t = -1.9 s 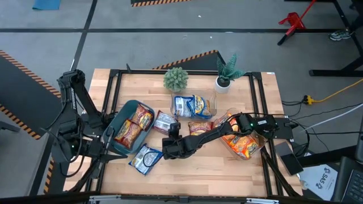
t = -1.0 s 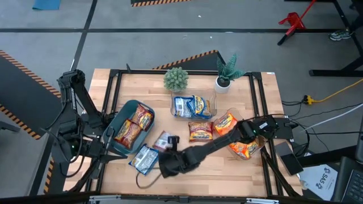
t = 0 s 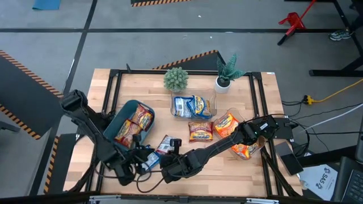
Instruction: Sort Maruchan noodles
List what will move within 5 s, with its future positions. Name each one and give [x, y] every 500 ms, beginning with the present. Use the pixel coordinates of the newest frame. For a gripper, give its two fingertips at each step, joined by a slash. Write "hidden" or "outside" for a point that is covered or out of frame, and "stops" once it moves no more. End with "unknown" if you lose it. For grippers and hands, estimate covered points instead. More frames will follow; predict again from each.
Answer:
dark red and white noodle packet: [168, 146] [169, 147] [171, 147] [174, 147] [176, 147] [176, 146] [171, 145] [149, 140] [128, 139] [127, 136] [129, 136]
robot's left gripper: [155, 150]/[155, 150] [159, 149]/[159, 149] [161, 149]/[161, 149] [163, 152]/[163, 152] [163, 152]/[163, 152] [163, 152]/[163, 152] [163, 156]/[163, 156] [142, 157]/[142, 157] [123, 159]/[123, 159] stops
robot's right gripper: [166, 155]/[166, 155] [167, 157]/[167, 157] [172, 163]/[172, 163] [180, 171]/[181, 164] [184, 161]/[181, 152] [180, 153]/[178, 148] [179, 152]/[179, 151] [151, 144]/[151, 144] [134, 139]/[134, 139] [134, 137]/[134, 137] [137, 137]/[134, 131]

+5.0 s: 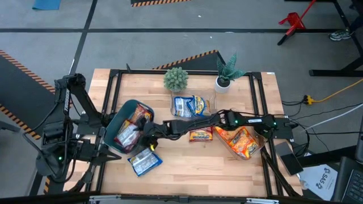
red and yellow noodle packet: [201, 131] [201, 131] [201, 131] [199, 132] [194, 141] [190, 149] stops
robot's left gripper: [122, 159]/[122, 159] [125, 156]/[125, 156] [152, 158]/[152, 158] [158, 157]/[158, 157] [159, 157]/[159, 157] [172, 160]/[172, 160] [179, 158]/[179, 158] [177, 157]/[177, 157] stops
robot's right gripper: [137, 137]/[134, 131] [151, 136]/[149, 127] [193, 150]/[197, 141] [204, 137]/[207, 131] [190, 154]/[191, 148] [182, 163]/[184, 156] [195, 164]/[198, 157] [194, 163]/[199, 154] [197, 151]/[206, 147] [202, 143]/[211, 140] [193, 151]/[198, 149]

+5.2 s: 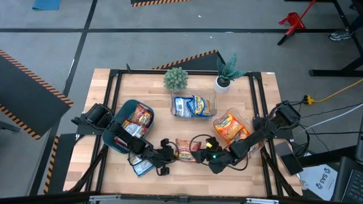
red and yellow noodle packet: [188, 151] [189, 151] [188, 151] [185, 150] [183, 149] [170, 139] [144, 129] [129, 134] [129, 134] [130, 131] [130, 129]
robot's left gripper: [175, 158]/[175, 158] [175, 158]/[175, 158] [175, 158]/[175, 158] [175, 158]/[175, 158] [174, 161]/[174, 161] [154, 160]/[154, 160] [127, 151]/[127, 151] [118, 151]/[118, 151] stops
robot's right gripper: [191, 153]/[197, 151] [190, 152]/[198, 148] [191, 154]/[199, 152] [183, 152]/[190, 150] [184, 150]/[186, 149] [171, 147]/[173, 146] [145, 129]/[147, 126] [130, 135]/[131, 133] [133, 137]/[134, 134] [133, 131]/[137, 123] [146, 134]/[148, 126]

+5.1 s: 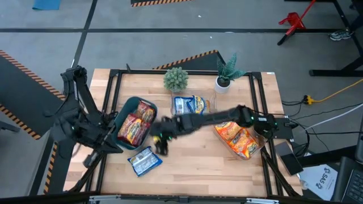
blue noodle packet: [145, 162] [145, 162] [145, 162] [143, 162] [142, 162] [142, 162] [142, 161] [142, 163] [148, 168] [160, 151] [173, 129]
robot's left gripper: [122, 152]/[122, 152] [134, 179]/[134, 179] [140, 175]/[140, 175] [137, 171]/[137, 171] [136, 169]/[136, 169] [136, 169]/[136, 169] [137, 168]/[137, 168] [138, 170]/[138, 170] [137, 181]/[137, 181] [137, 175]/[137, 175] [138, 170]/[138, 170]
robot's right gripper: [153, 143]/[155, 134] [171, 164]/[175, 155] [169, 165]/[173, 157] [164, 160]/[169, 152] [154, 156]/[160, 149] [148, 159]/[156, 152] [141, 167]/[148, 160] [143, 167]/[146, 163] [146, 173]/[148, 170] [166, 144]/[169, 141] [181, 111]/[182, 108]

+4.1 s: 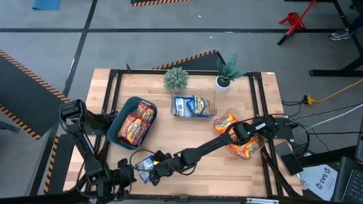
blue noodle packet: [149, 169] [162, 147] [175, 125] [185, 107] [186, 106] [184, 108] stops
robot's left gripper: [137, 181]/[137, 181] [138, 173]/[138, 173] [139, 170]/[139, 170] [139, 168]/[139, 168] [139, 168]/[139, 168] [139, 168]/[139, 168] [139, 168]/[139, 168] [141, 167]/[141, 167] [141, 166]/[141, 166] [143, 161]/[143, 161] [124, 134]/[124, 134]
robot's right gripper: [148, 172]/[150, 169] [173, 132]/[176, 129] [184, 107]/[185, 104] [187, 110]/[188, 107] [188, 108]/[189, 104] [183, 114]/[184, 104] [186, 121]/[185, 110] [184, 119]/[185, 113] [185, 118]/[185, 117] [184, 115]/[184, 115] [207, 100]/[207, 100]

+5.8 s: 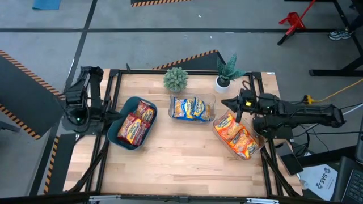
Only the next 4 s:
robot's left gripper: [125, 117]/[125, 117] [129, 120]/[129, 120] [130, 122]/[130, 122] [128, 133]/[128, 133] [124, 139]/[124, 139] stops

